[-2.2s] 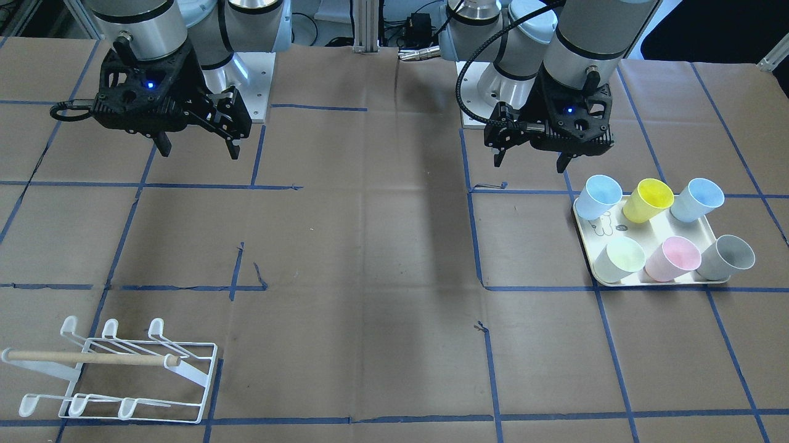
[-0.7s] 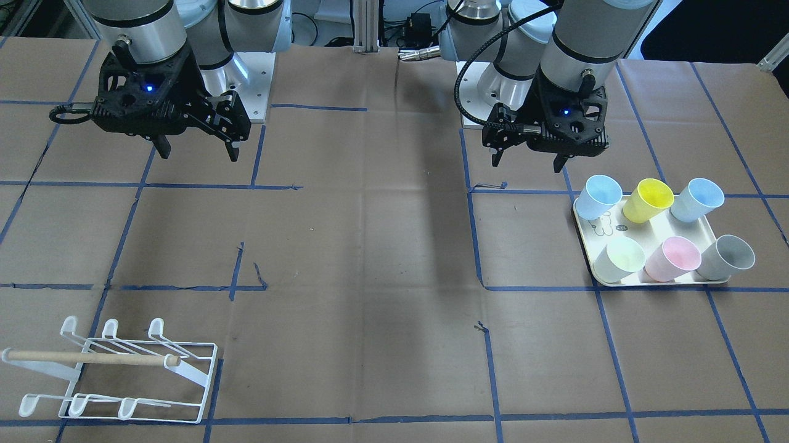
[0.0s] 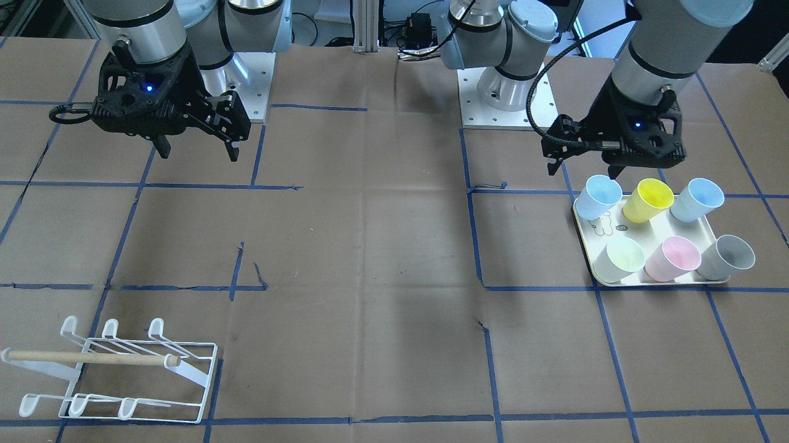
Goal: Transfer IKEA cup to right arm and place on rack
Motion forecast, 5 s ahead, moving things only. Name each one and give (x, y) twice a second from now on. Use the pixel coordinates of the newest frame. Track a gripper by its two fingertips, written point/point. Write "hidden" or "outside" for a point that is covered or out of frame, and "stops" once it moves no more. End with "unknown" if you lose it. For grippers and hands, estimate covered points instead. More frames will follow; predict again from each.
pale whitish cup: (619, 258) (619, 258) (619, 258) (619, 258) (619, 258) (619, 258) (619, 258) (627, 251) (639, 242) (666, 230) (666, 236)
robot's left gripper: (608, 175)/(553, 172) (653, 176)/(600, 172) (662, 195)/(613, 192) (642, 230)/(596, 228) (631, 249)/(588, 248) (626, 252)/(585, 250) (613, 254)/(595, 253) (608, 252)/(607, 252) (623, 238)/(621, 238) (658, 215)/(656, 215) (662, 217)/(661, 217)
robot's right gripper: (234, 157)/(172, 154) (234, 157)/(172, 154) (234, 157)/(172, 155) (234, 157)/(172, 155) (234, 157)/(172, 155) (234, 158)/(172, 155) (234, 157)/(172, 155) (234, 157)/(172, 155) (235, 185)/(172, 183) (269, 206)/(218, 207) (305, 193)/(274, 203)

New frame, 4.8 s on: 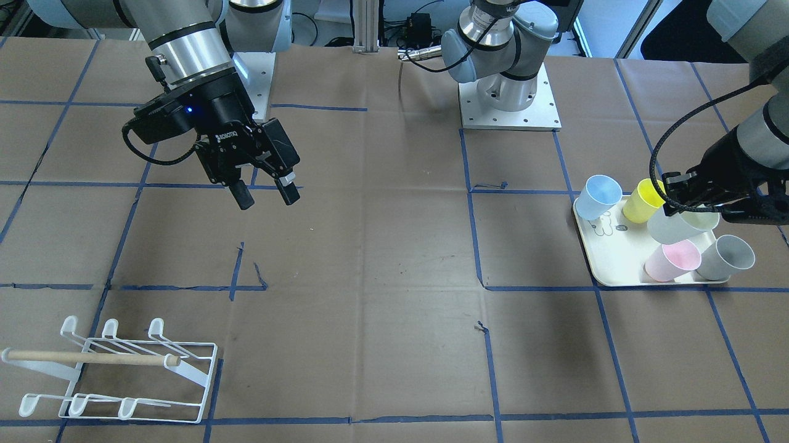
pale whitish cup: (682, 224) (646, 251) (610, 278) (559, 274) (500, 255) (452, 242) (425, 240) (410, 237) (404, 235) stops
robot's left gripper: (668, 211)/(667, 211) (641, 234)/(640, 234) (608, 257)/(606, 257) (552, 245)/(550, 244) (495, 226)/(494, 224) (445, 212)/(444, 211) (430, 215)/(429, 214) (406, 209)/(405, 207) stops
robot's right gripper: (292, 202)/(252, 207) (308, 182)/(291, 192) (307, 160)/(309, 175) (313, 156)/(318, 173) (308, 169)/(314, 183) (283, 198)/(291, 205) (299, 195)/(303, 203) (347, 176)/(341, 186) (370, 181)/(362, 189) (368, 202)/(361, 206) (379, 212)/(371, 214)

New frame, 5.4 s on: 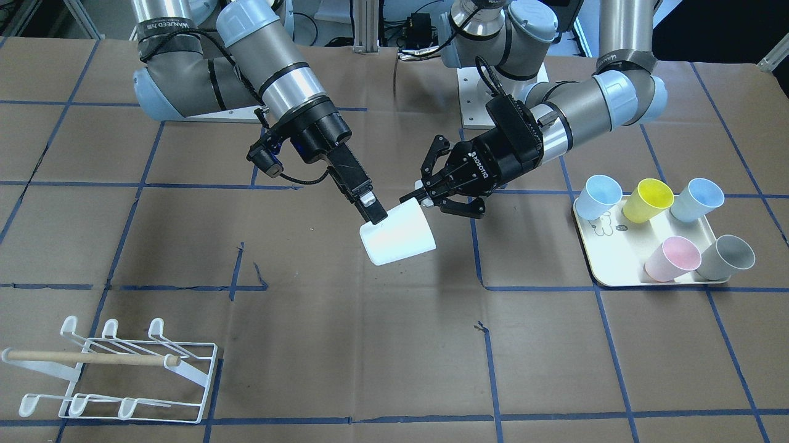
pale whitish cup: (398, 234) (397, 233) (397, 232) (397, 231) (397, 230) (397, 229) (383, 238) (364, 249) (346, 261) (276, 289) (200, 320)
robot's left gripper: (401, 206)/(401, 205) (401, 205)/(400, 204) (401, 206)/(400, 204) (401, 205)/(400, 203) (401, 203)/(400, 202) (405, 209)/(399, 198) (427, 225)/(399, 174) (481, 243)/(443, 191) (562, 290)/(508, 252) (606, 315)/(543, 292) (600, 255)/(535, 247)
robot's right gripper: (380, 219)/(375, 219) (389, 231)/(382, 230) (398, 242)/(390, 239) (392, 248)/(385, 244) (393, 252)/(388, 248) (394, 252)/(388, 248) (395, 250)/(389, 247) (395, 252)/(389, 249) (348, 280)/(337, 281) (274, 309)/(253, 315) (217, 333)/(175, 343)

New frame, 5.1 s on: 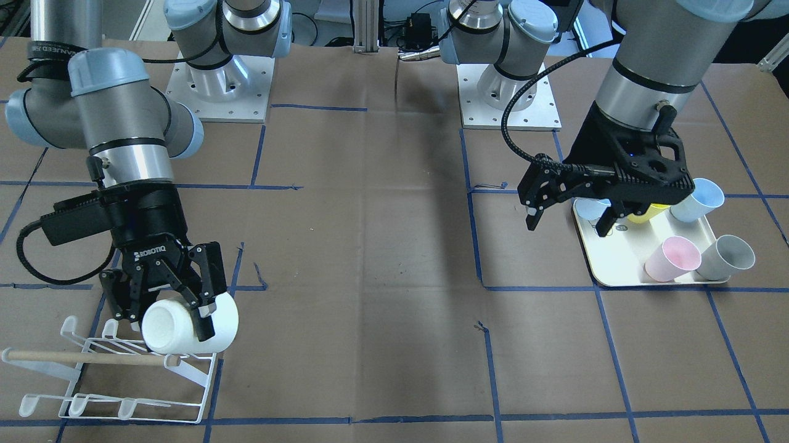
pale whitish cup: (190, 324) (135, 370) (80, 416) (95, 409) (111, 402) (124, 405) (137, 409) stops
robot's left gripper: (597, 239)/(533, 232) (578, 165)/(520, 163) (577, 154)/(521, 154) (630, 155)/(576, 157) (653, 149)/(604, 150) (640, 163)/(595, 164) (621, 181)/(580, 182) (609, 184)/(570, 185) (605, 183)/(567, 184) (599, 184)/(567, 185) (585, 185)/(580, 185)
robot's right gripper: (209, 337)/(165, 347) (136, 397)/(78, 410) (104, 435)/outside (121, 427)/(63, 438) (132, 417)/(78, 426) (140, 411)/(72, 422) (142, 408)/(67, 420) (149, 384)/(66, 400) (213, 331)/(132, 353) (257, 275)/(201, 297) (278, 238)/(257, 262)

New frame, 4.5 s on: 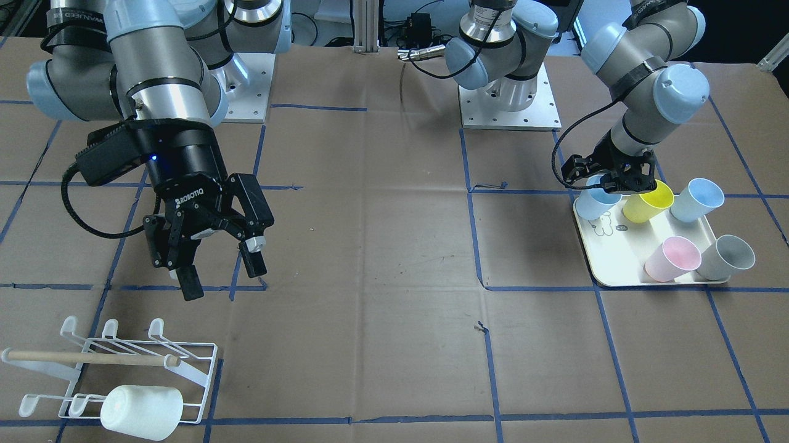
light blue cup: (598, 197) (599, 198) (618, 201) (636, 208) (653, 220) (653, 242) (617, 270) (558, 260) (517, 248) (482, 237) (458, 230)
robot's left gripper: (599, 184)/(567, 184) (585, 185)/(579, 185) (592, 188)/(591, 188) (630, 188)/(628, 188) (656, 189)/(655, 189) (637, 221)/(636, 220) (605, 244)/(603, 243) (548, 230)/(547, 228) (490, 213)/(489, 211) (472, 209)/(471, 207) (452, 205)/(451, 204)
robot's right gripper: (257, 276)/(200, 298) (278, 238)/(255, 263) (275, 224)/(275, 247) (275, 226)/(277, 249) (272, 229)/(274, 251) (273, 234)/(275, 254) (274, 237)/(276, 256) (275, 239)/(277, 256) (291, 241)/(290, 255) (327, 229)/(327, 239) (349, 218)/(350, 227)

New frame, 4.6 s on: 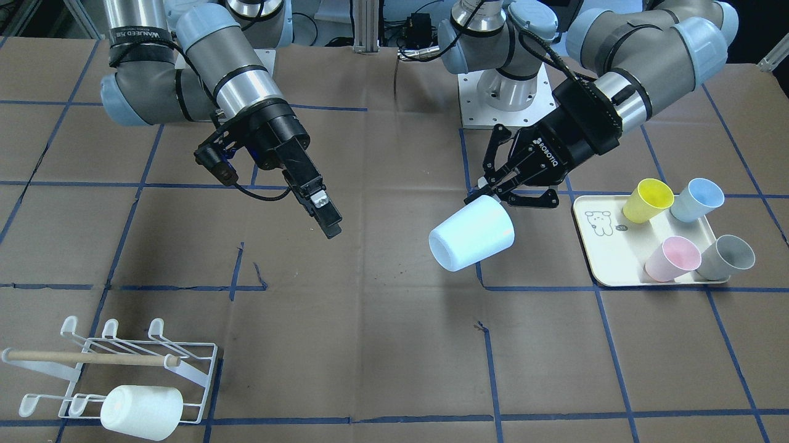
light blue cup: (472, 234) (452, 228) (433, 223) (429, 223) (432, 225) (432, 226) (428, 225) (425, 224) stops
robot's left gripper: (466, 207)/(465, 206) (447, 204)/(446, 202) (433, 200)/(432, 199) (423, 193)/(422, 192) (432, 198)/(432, 197) (432, 204)/(431, 202) (428, 203)/(427, 202) (422, 199)/(421, 197) stops
robot's right gripper: (334, 224)/(335, 234) (351, 219)/(351, 227) (361, 212)/(361, 222) (373, 206)/(369, 218) (359, 207)/(356, 216) (367, 203)/(362, 213) (381, 209)/(374, 217) (396, 221)/(386, 226) (406, 227)/(394, 232) (419, 235)/(405, 238) (420, 237)/(406, 239)

